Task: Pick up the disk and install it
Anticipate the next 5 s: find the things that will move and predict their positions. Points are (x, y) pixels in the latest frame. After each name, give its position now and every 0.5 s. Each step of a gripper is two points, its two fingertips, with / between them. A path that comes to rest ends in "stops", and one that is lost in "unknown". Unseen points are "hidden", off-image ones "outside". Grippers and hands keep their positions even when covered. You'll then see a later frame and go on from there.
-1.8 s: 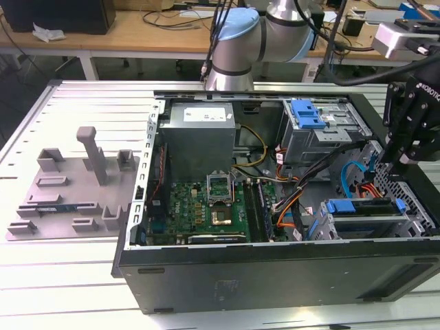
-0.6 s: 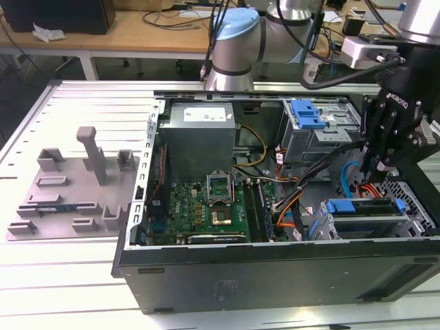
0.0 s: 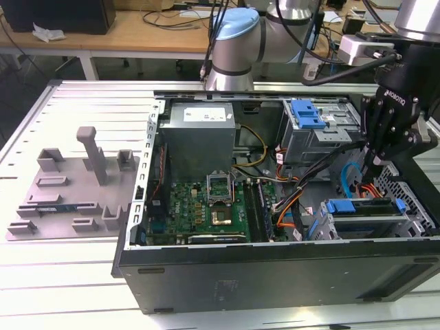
gripper: (369, 170)/(371, 173) (370, 171)/(371, 172) (369, 170)/(372, 173) (369, 166)/(378, 177) (370, 166)/(378, 177) (370, 166)/(378, 177) (371, 166)/(379, 178) (372, 168)/(378, 176) (375, 164)/(381, 172) (376, 167)/(382, 175) (373, 169)/(379, 177)

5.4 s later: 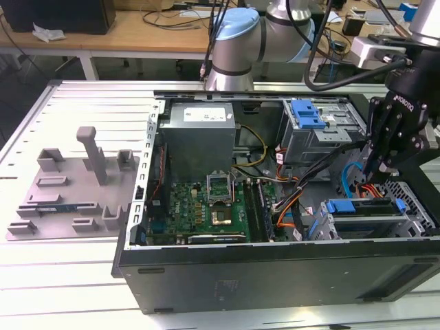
gripper: (372, 171)/(377, 179) (373, 173)/(375, 177) (373, 174)/(375, 176) (372, 174)/(374, 177) (373, 176)/(375, 179) (373, 179)/(374, 182) (372, 181)/(374, 184) (372, 183)/(373, 186) (372, 185)/(374, 188) stops

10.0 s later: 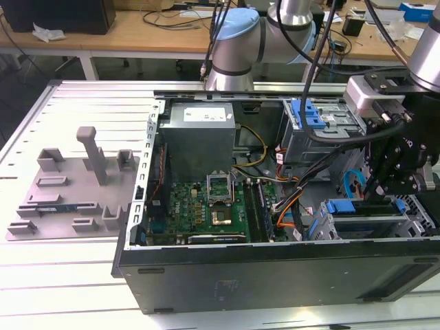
gripper: (372, 192)/(374, 196) (371, 193)/(373, 196) (372, 191)/(374, 195) (372, 191)/(374, 194) (372, 191)/(374, 195) (372, 192)/(374, 196) (371, 194)/(373, 198) (370, 196)/(372, 199) (373, 186)/(377, 194) (383, 170)/(388, 178) (391, 161)/(393, 164)

